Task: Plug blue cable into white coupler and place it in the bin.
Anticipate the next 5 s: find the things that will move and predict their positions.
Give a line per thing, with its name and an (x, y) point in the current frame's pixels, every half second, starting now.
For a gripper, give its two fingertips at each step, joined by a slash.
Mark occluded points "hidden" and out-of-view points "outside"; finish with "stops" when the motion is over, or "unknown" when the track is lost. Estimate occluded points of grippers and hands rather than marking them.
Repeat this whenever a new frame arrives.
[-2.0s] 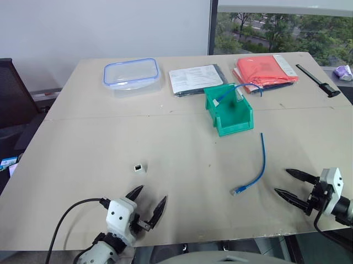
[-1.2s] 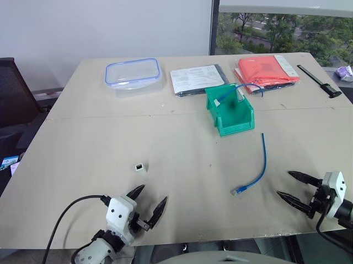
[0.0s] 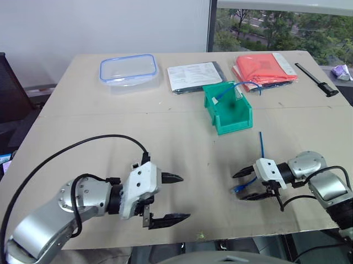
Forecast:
blue network cable: (258, 170) (255, 163) (236, 141) (235, 142) (235, 142) (234, 142) (239, 131) (258, 116) (257, 117) (257, 116) (264, 112)
left gripper: (184, 180)/(191, 215) (178, 171)/(185, 204) (168, 137)/(181, 159) (182, 137)/(191, 159) (196, 137)/(201, 159) (207, 139)/(208, 156) (217, 135)/(220, 139) (240, 125)/(242, 128) (241, 126)/(243, 128) (238, 127)/(241, 130) (217, 117)/(222, 125)
right gripper: (232, 177)/(239, 199) (225, 174)/(226, 180) (209, 141)/(208, 151) (227, 143)/(220, 156) (245, 144)/(233, 161) (256, 145)/(240, 163) (254, 147)/(238, 162) (250, 121)/(251, 127) (245, 125)/(245, 128) (243, 126)/(242, 129) (245, 122)/(245, 126)

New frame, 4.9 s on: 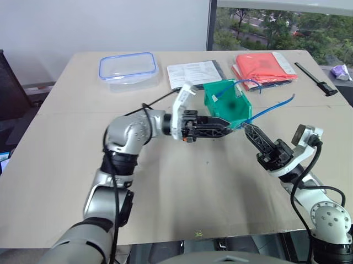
blue network cable: (263, 113) (266, 109) (262, 110) (261, 110) (258, 111) (237, 111) (224, 110) (222, 111) (220, 116) (217, 122) (222, 126)
white coupler: (138, 168) (138, 168) (138, 168) (138, 168) (142, 162) (191, 152) (207, 154) (208, 155) (209, 158) (212, 161) (216, 163)
left gripper: (231, 123)/(233, 131) (163, 92)/(179, 99) (131, 151)/(158, 153) (126, 165)/(153, 163) (137, 159)/(150, 157) (195, 149)/(199, 155) (212, 152)/(215, 162) (212, 154)/(215, 163) (214, 158)/(217, 166) (216, 162)/(219, 170) (221, 165)/(223, 172)
right gripper: (244, 123)/(244, 127) (250, 119)/(250, 123) (246, 120)/(246, 123) (244, 120)/(244, 123) (241, 122)/(241, 125) (219, 135)/(218, 139) (209, 142)/(208, 147) (208, 144)/(207, 150) (210, 148)/(209, 154) (212, 152)/(211, 158) (217, 153)/(216, 159)

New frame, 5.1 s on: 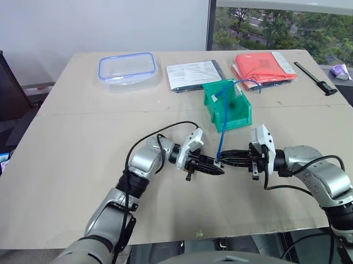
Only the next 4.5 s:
blue network cable: (223, 127) (221, 120) (223, 109) (213, 117) (211, 119) (210, 119) (216, 102) (238, 56) (234, 90) (234, 86)
white coupler: (217, 164) (215, 157) (213, 149) (207, 153) (205, 154) (206, 155) (209, 140) (220, 98) (226, 110) (225, 111)
left gripper: (222, 166)/(224, 173) (220, 157)/(223, 165) (218, 147)/(221, 156) (211, 150)/(214, 158) (210, 152)/(212, 160) (213, 147)/(215, 161) (208, 131)/(213, 153) (190, 109)/(205, 127) (185, 102)/(204, 118) (163, 155)/(181, 167)
right gripper: (218, 153)/(217, 160) (215, 146)/(213, 151) (213, 141)/(212, 146) (206, 146)/(205, 152) (205, 147)/(204, 153) (205, 148)/(204, 153) (209, 131)/(208, 136) (223, 86)/(222, 90) (231, 81)/(228, 82) (271, 153)/(261, 170)

